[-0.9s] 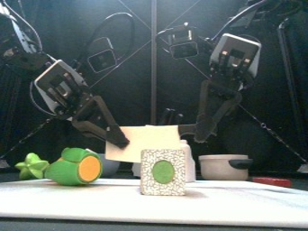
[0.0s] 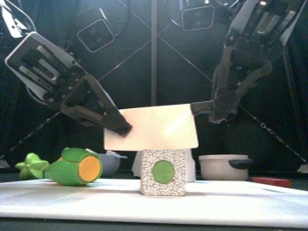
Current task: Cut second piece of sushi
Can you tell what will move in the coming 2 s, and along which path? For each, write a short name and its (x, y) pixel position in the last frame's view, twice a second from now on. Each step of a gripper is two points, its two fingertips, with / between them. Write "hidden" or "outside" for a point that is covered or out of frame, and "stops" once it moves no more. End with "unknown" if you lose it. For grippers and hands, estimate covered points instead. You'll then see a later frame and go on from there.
toy cleaver with black handle: (154, 127) (154, 145) (153, 158) (151, 163) (151, 163)
toy corn with green husk: (74, 167) (74, 167) (73, 168) (70, 168) (68, 167)
left gripper: (129, 132)/(127, 130) (127, 151)/(126, 148) (126, 164)/(124, 161) (126, 167)/(124, 164) (128, 168)/(126, 165)
right gripper: (217, 121)/(214, 121) (220, 139)/(216, 139) (222, 154)/(218, 153) (221, 161)/(217, 159) (217, 161)/(214, 159)

